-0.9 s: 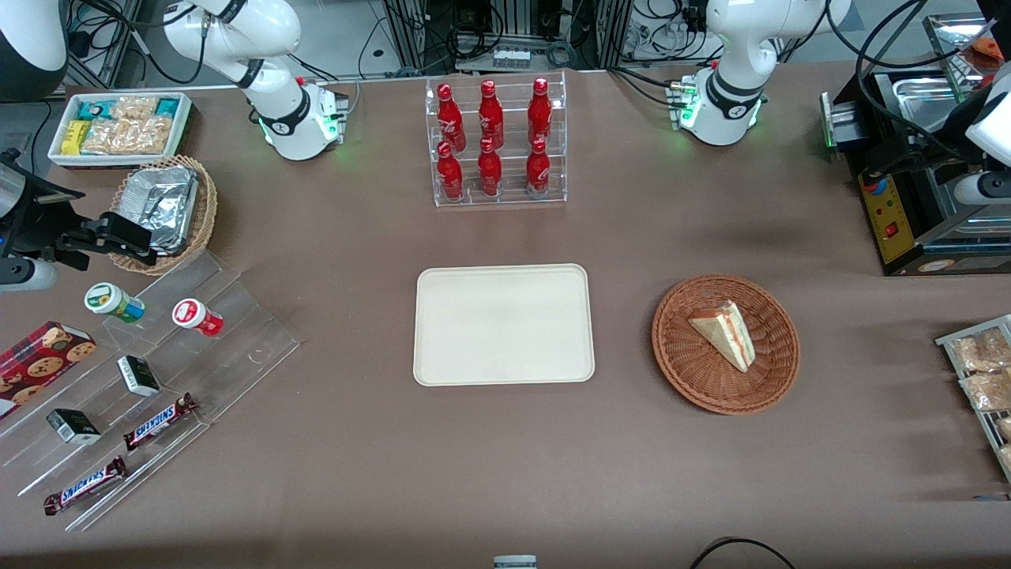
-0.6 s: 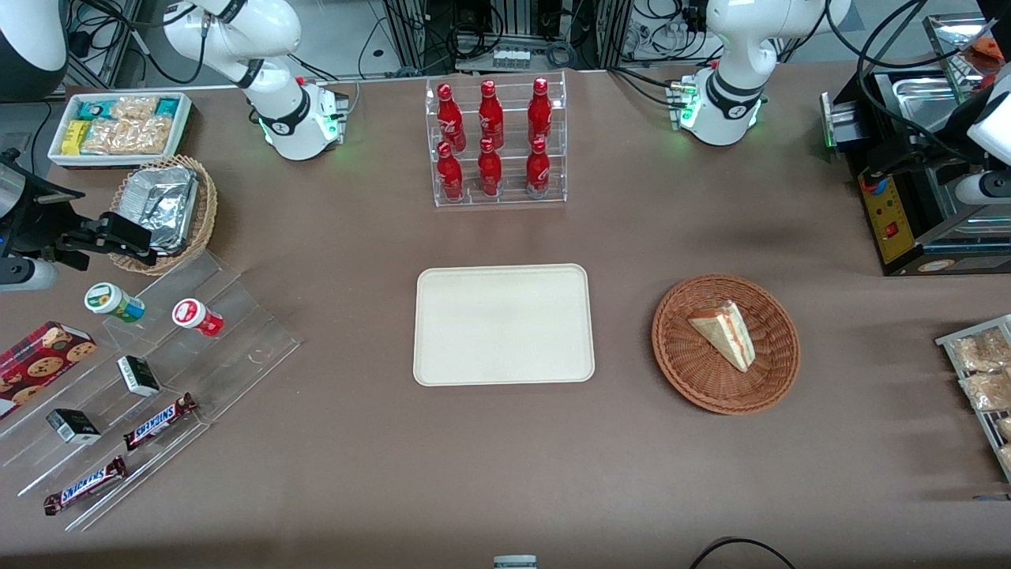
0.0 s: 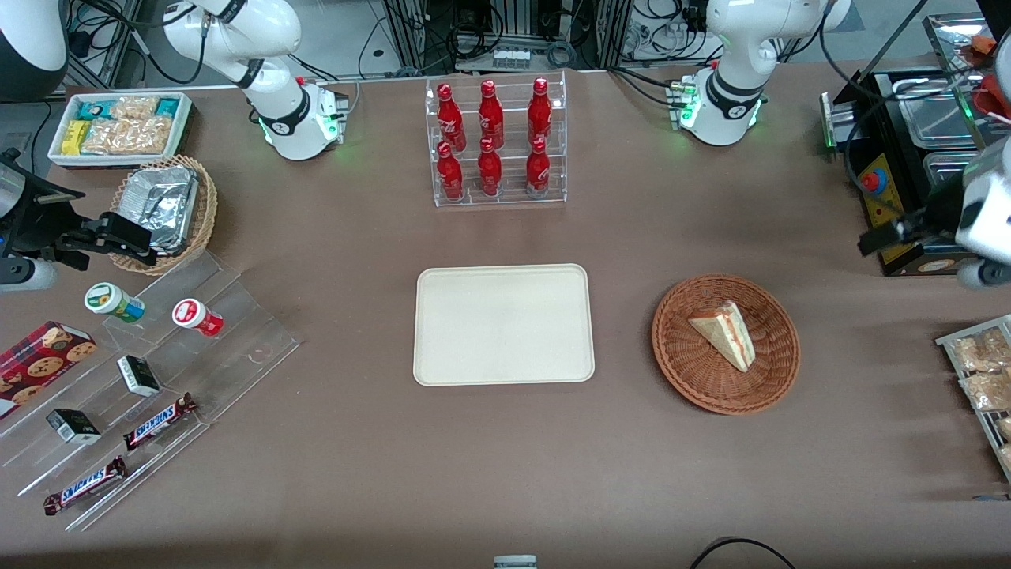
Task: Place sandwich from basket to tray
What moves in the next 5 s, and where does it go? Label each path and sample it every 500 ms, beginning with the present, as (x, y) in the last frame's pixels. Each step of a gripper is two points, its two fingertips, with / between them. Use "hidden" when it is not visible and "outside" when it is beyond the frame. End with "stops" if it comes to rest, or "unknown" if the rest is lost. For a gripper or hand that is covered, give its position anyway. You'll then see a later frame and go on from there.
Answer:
triangular sandwich: (725, 333) (725, 333) (725, 333) (725, 333) (725, 333) (725, 333) (725, 333) (723, 333) (696, 332) (639, 333) (566, 333)
gripper: (864, 249)/(922, 230) (826, 303)/(863, 267) (766, 346)/(796, 310) (726, 336)/(755, 303) (722, 330)/(750, 298) (714, 329)/(742, 299) (709, 326)/(733, 300) (720, 316)/(726, 309) (730, 305)/(736, 299) (622, 291)/(628, 287) (547, 295)/(554, 293)

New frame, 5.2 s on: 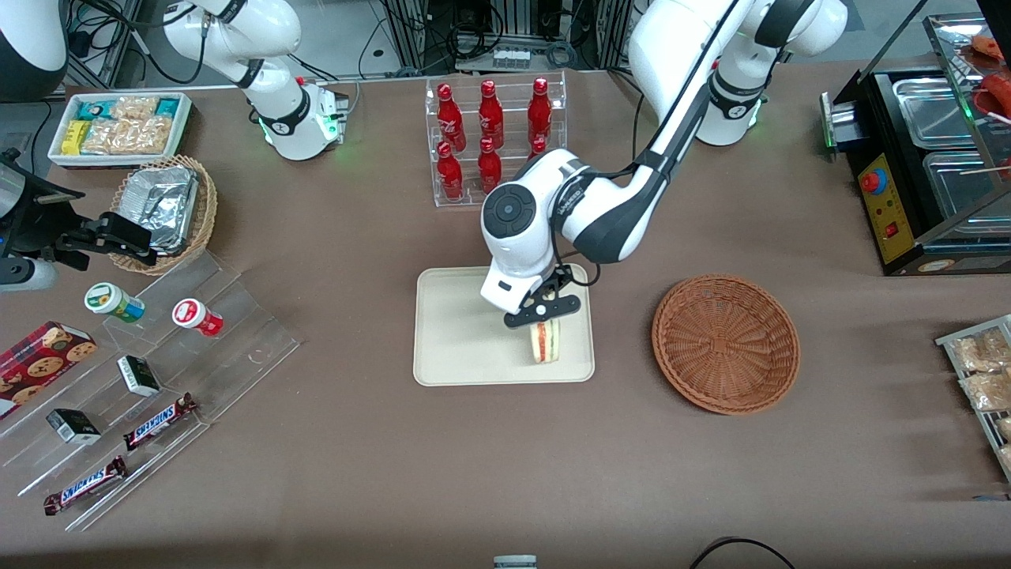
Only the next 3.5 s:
gripper: (539, 299)/(545, 297) (525, 299)/(531, 298) (524, 300)/(531, 299) (509, 308)/(547, 299) (634, 289)/(688, 265) (785, 237)/(848, 218) (821, 214)/(883, 203) (833, 216)/(895, 206)

